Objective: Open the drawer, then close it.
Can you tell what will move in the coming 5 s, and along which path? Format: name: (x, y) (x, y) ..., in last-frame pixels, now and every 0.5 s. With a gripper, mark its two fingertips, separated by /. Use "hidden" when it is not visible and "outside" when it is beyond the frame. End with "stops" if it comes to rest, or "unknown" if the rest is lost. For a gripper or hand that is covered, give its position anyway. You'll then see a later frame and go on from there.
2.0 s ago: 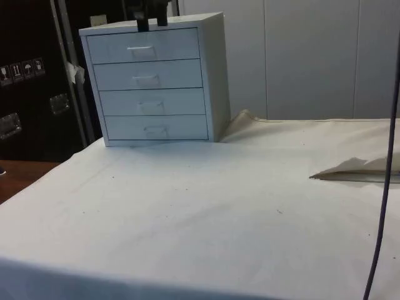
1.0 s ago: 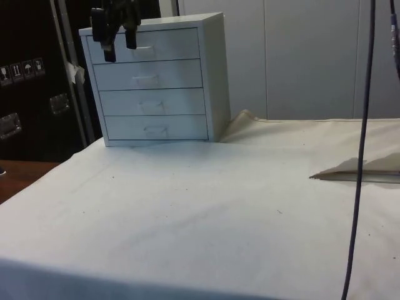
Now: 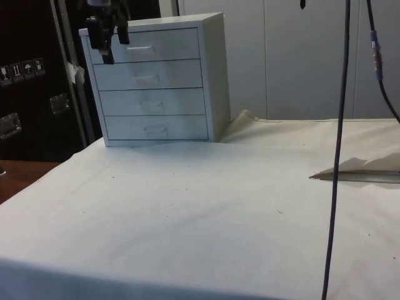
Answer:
black two-finger gripper: (109, 63)/(125, 43) (118, 59)/(129, 37) (121, 61)/(132, 37) (126, 64)/(136, 39) (132, 68)/(142, 44) stops

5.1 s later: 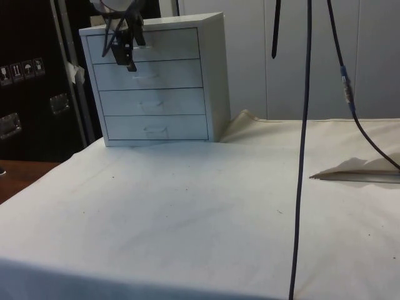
white metal drawer: (143, 46) (143, 46) (140, 45) (138, 44) (133, 47) (128, 49) (125, 52) (123, 55) (127, 64) stops
black two-finger gripper: (132, 71)/(142, 45) (135, 69)/(141, 47) (134, 61)/(137, 47) (132, 52)/(134, 46) (125, 56)/(126, 50) (117, 60)/(118, 54) (112, 65)/(114, 59) (109, 70)/(110, 64) (102, 79)/(110, 54) (94, 98)/(106, 65) (93, 105)/(104, 75)

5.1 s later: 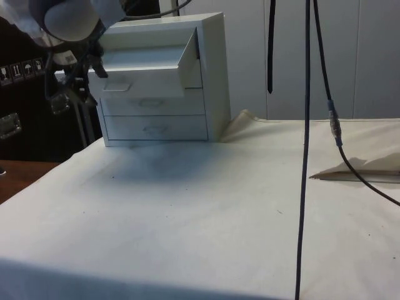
white metal drawer: (128, 66) (128, 66) (128, 66) (128, 66) (128, 66) (128, 62) (130, 58) (133, 54) (135, 50) (138, 48) (141, 47)
black two-finger gripper: (93, 105)/(104, 77) (101, 98)/(106, 83) (107, 92)/(108, 88) (109, 89)/(111, 85) (112, 82)/(113, 78) (112, 72)/(114, 68) (116, 63)/(118, 59) (121, 55)/(123, 51) (126, 47)/(128, 43) (131, 44)/(133, 40) (135, 43)/(136, 39)

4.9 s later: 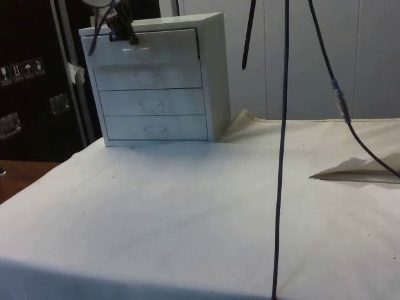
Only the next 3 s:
black two-finger gripper: (134, 43)/(135, 39) (138, 41)/(139, 37) (132, 46)/(133, 42) (125, 50)/(127, 46) (119, 56)/(120, 52) (113, 62)/(114, 58) (108, 68)/(115, 57)

